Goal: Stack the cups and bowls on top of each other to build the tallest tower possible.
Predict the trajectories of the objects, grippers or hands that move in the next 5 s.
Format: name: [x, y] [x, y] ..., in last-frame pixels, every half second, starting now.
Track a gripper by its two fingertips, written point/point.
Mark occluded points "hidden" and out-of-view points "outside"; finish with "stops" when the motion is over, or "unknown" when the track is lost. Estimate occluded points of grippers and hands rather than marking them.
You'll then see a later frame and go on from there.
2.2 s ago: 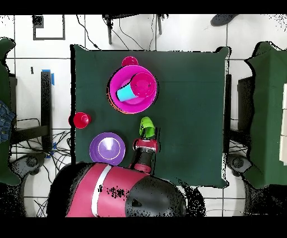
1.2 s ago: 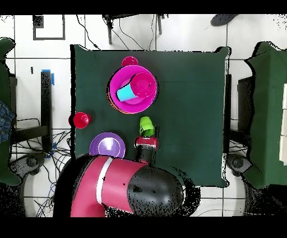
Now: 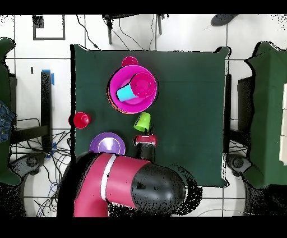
green plastic cup: [142, 122] [139, 127] [153, 139] [165, 140] [170, 134] [173, 131] [162, 123] [159, 106] [159, 90] [149, 89] [142, 92]
gripper: [149, 123]/[149, 123] [147, 128]/[147, 128] [161, 139]/[161, 139] [173, 140]/[173, 140] [179, 134]/[179, 134] [180, 130]/[180, 130] [168, 123]/[168, 123] [167, 103]/[167, 103] [168, 87]/[168, 87] [157, 86]/[157, 86] [148, 91]/[148, 91]

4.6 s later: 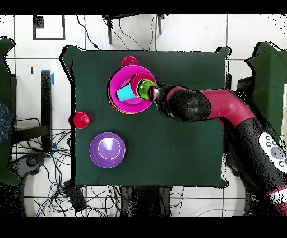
green plastic cup: [147, 89] [140, 93] [144, 94] [146, 93] [143, 88] stops
gripper: [153, 87]/[153, 87] [147, 91]/[147, 91] [151, 93]/[151, 93] [154, 93]/[154, 93] [146, 95]/[155, 95] [143, 94]/[152, 95] [144, 94]/[154, 95] [140, 104]/[149, 104] [130, 114]/[140, 114] [125, 127]/[134, 126] [125, 138]/[135, 137]

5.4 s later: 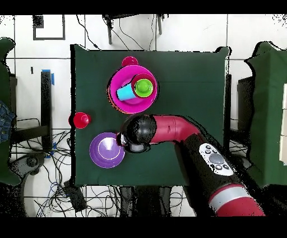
gripper: [124, 142]/[133, 142] [122, 143]/[131, 144] [126, 150]/[134, 150] [128, 152]/[136, 152] [127, 150]/[135, 150] [125, 146]/[133, 146] [120, 138]/[128, 138] [119, 140]/[127, 141] [119, 146]/[127, 146] [119, 150]/[127, 150] [117, 154]/[125, 154]

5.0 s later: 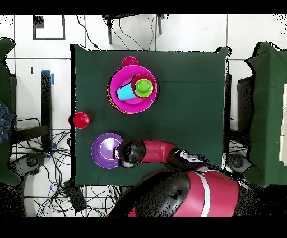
purple plastic bowl: [109, 151] [109, 151] [107, 152] [109, 150] [114, 144] [104, 143] [101, 140] [119, 137] [135, 136] [143, 130] [146, 124]
gripper: [117, 154]/[125, 154] [116, 154]/[123, 154] [120, 154]/[121, 154] [122, 155]/[122, 155] [128, 148]/[128, 148] [121, 145]/[121, 145] [118, 140]/[118, 140] [135, 138]/[135, 138] [150, 140]/[150, 140] [158, 134]/[158, 134] [159, 128]/[159, 128]

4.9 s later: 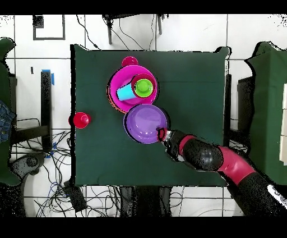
purple plastic bowl: [146, 124] [144, 122] [141, 119] [140, 117] [143, 115] [146, 111] [148, 108] [148, 102] [145, 101] [143, 101] [140, 106]
gripper: [160, 128]/[160, 128] [157, 126]/[157, 126] [153, 122]/[153, 122] [151, 123]/[151, 123] [155, 121]/[155, 121] [158, 118]/[158, 118] [159, 116]/[159, 116] [159, 110]/[159, 110] [156, 107]/[156, 107] [154, 107]/[154, 107] [152, 112]/[152, 112]

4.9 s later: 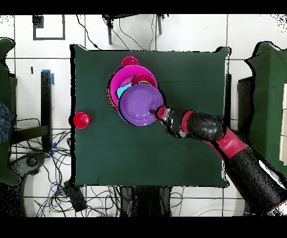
purple plastic bowl: [141, 105] [139, 110] [141, 110] [145, 107] [147, 104] [150, 100] [153, 88] [154, 79] [152, 75] [151, 74] [149, 74]
gripper: [152, 111]/[152, 111] [151, 118]/[151, 118] [154, 116]/[154, 116] [158, 112]/[158, 112] [160, 111]/[160, 111] [162, 108]/[162, 108] [166, 95]/[166, 95] [166, 88]/[166, 88] [164, 85]/[164, 85] [163, 84]/[163, 84] [160, 84]/[160, 84]

